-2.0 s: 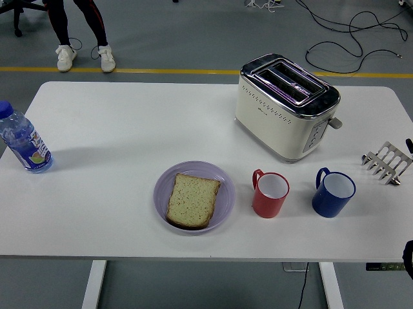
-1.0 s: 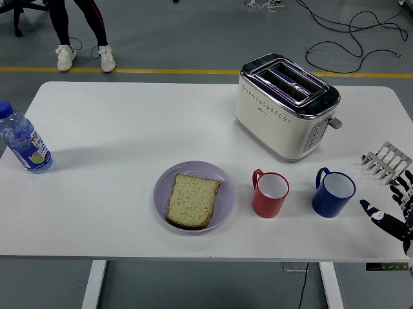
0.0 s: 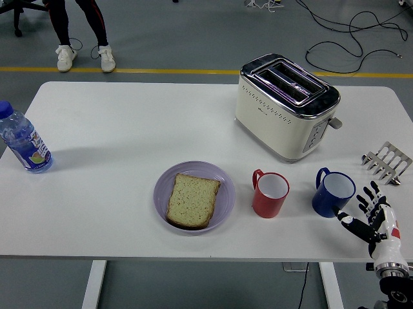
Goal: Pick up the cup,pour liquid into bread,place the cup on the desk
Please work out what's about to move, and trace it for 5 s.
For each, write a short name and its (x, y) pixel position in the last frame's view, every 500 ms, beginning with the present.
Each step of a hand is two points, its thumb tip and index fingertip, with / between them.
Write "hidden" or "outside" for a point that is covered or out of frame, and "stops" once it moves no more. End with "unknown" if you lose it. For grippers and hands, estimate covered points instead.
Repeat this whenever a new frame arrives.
blue mug: (334, 194) (333, 194) (333, 194) (333, 194) (333, 194) (333, 194) (335, 193) (343, 184) (357, 156) (327, 135) (274, 138)
black and white robot hand: (333, 207)/(372, 182) (326, 207)/(363, 180) (321, 204)/(357, 178) (319, 197)/(356, 173) (314, 194)/(351, 170) (313, 194)/(348, 171) (316, 192)/(346, 178) (327, 181)/(356, 171) (339, 156)/(372, 144) (305, 141)/(335, 117) (256, 156)/(273, 117)

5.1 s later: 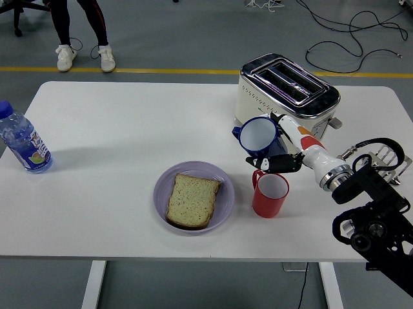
blue mug: (263, 140) (232, 147) (208, 144) (190, 137) (189, 137) (201, 135) (205, 131) (214, 129) (248, 106) (308, 94) (349, 114)
black and white robot hand: (247, 160)/(261, 118) (223, 167)/(223, 126) (206, 165)/(195, 129) (193, 157)/(174, 126) (196, 154)/(171, 129) (208, 151)/(183, 128) (211, 148)/(188, 123) (212, 147)/(200, 115) (234, 123)/(246, 83) (289, 97)/(317, 72) (331, 115)/(365, 98)

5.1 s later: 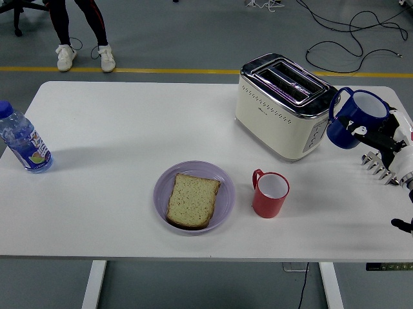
blue mug: (357, 118) (359, 147) (355, 155) (352, 168) (344, 181) (337, 189) (337, 193) (336, 195) (336, 195) (339, 196) (341, 196)
black and white robot hand: (339, 118)/(374, 104) (339, 148)/(372, 133) (336, 157)/(367, 141) (332, 170)/(363, 155) (324, 184)/(354, 168) (318, 192)/(346, 174) (317, 196)/(345, 178) (316, 200)/(343, 181) (316, 201)/(345, 171) (321, 194)/(354, 153) (323, 187)/(359, 143)

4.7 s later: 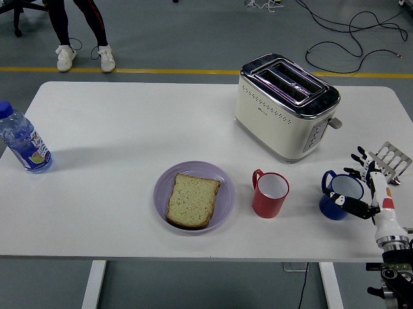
black and white robot hand: (323, 189)/(358, 147) (322, 185)/(359, 140) (334, 167)/(380, 121) (386, 134)/(407, 102) (408, 117)/(412, 92) outside outside outside outside outside outside

